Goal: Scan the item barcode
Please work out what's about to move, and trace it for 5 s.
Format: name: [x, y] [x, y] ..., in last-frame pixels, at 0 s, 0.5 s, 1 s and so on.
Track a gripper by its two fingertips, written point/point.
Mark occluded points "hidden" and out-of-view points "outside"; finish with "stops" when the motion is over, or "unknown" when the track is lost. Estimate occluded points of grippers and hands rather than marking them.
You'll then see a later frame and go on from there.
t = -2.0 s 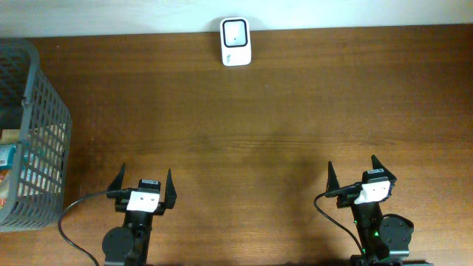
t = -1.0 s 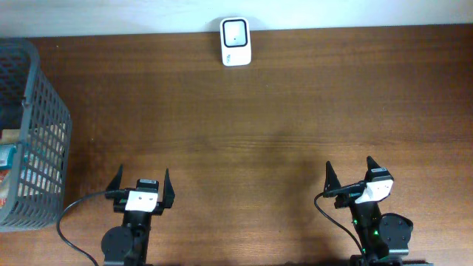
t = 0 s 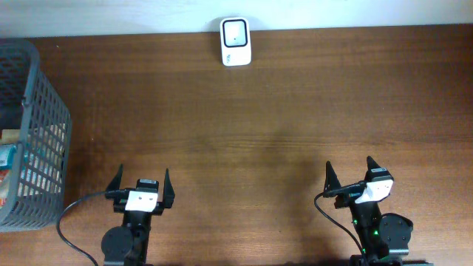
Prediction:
robot's left gripper: [121, 166]/[163, 170] [124, 164]/[166, 169] [159, 163]/[199, 188] [123, 108]/[172, 133] [39, 50]/[97, 54] outside outside outside/[10, 140] outside/[18, 141] [11, 164]/[21, 143] [10, 165]/[21, 144]

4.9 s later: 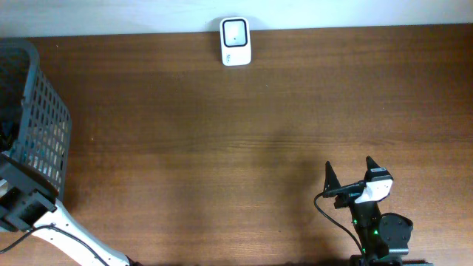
teal mouthwash bottle: [9, 157] [4, 131] [9, 88] [104, 74] [203, 88] [224, 105] [245, 122] [249, 125] stops
beige pouch: [26, 159] [24, 153] [24, 151] stops
robot's left gripper: [11, 165]/[22, 144] outside outside [109, 47]/[132, 31] [210, 103]/[231, 99] [226, 120]/[253, 121] [223, 103]/[257, 106] [31, 56]/[76, 33] outside outside/[2, 134] outside/[16, 160]

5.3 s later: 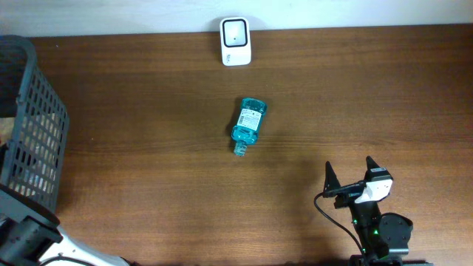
beige pouch: [24, 148] [24, 150] [24, 151] [24, 151] [24, 152] [24, 153] [24, 152] [24, 153] [25, 156] [17, 130] [8, 97]
robot's left gripper: [7, 184]/[36, 163] [13, 176]/[32, 162] outside/[9, 136] outside/[21, 155] [13, 163]/[30, 152] [15, 166]/[28, 158] [25, 160]/[26, 159] outside/[26, 162] [19, 177]/[29, 170] [14, 150]/[14, 150] outside

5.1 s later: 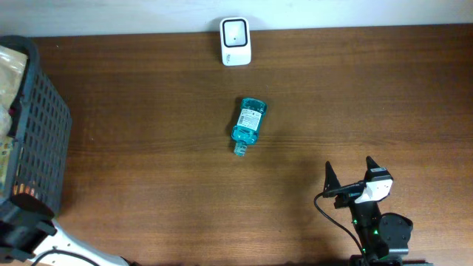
beige pouch: [6, 90] hidden hidden hidden [208, 103] [211, 110] [214, 119] [206, 138] [204, 143] stops
robot's left gripper: outside outside outside [47, 13]/[47, 13] [171, 66]/[171, 66] [197, 105]/[197, 105] [196, 119]/[199, 119] [174, 111]/[194, 110] [149, 85]/[179, 84] [8, 33]/[59, 16] outside

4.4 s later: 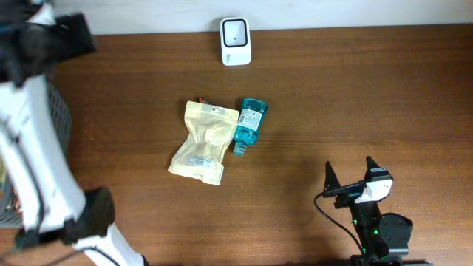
yellow printed packet: [4, 163] [4, 163] [4, 163] [4, 163] [4, 163] [4, 163] [4, 163] [3, 139] [15, 63] [82, 73] [158, 108]
robot's left gripper: [41, 47]/[86, 34] outside outside outside/[22, 149] outside/[22, 155] outside/[24, 156] [13, 160]/[13, 160] outside outside [119, 43]/[119, 43] [169, 92]/[169, 92]

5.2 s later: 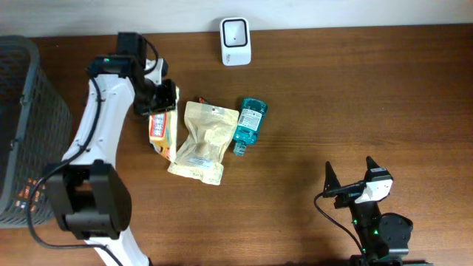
yellow printed packet: [164, 124] [171, 130] [174, 133] stops
small orange pack: [31, 194] [31, 194] [31, 194] hidden [31, 194] hidden hidden hidden hidden [19, 24] [123, 51]
robot's left gripper: [174, 108]/[174, 108] [181, 117]/[199, 112] [107, 53]/[146, 46] outside outside outside/[15, 168] [20, 196]/[41, 195] [30, 197]/[35, 197] outside outside [147, 46]/[153, 46]

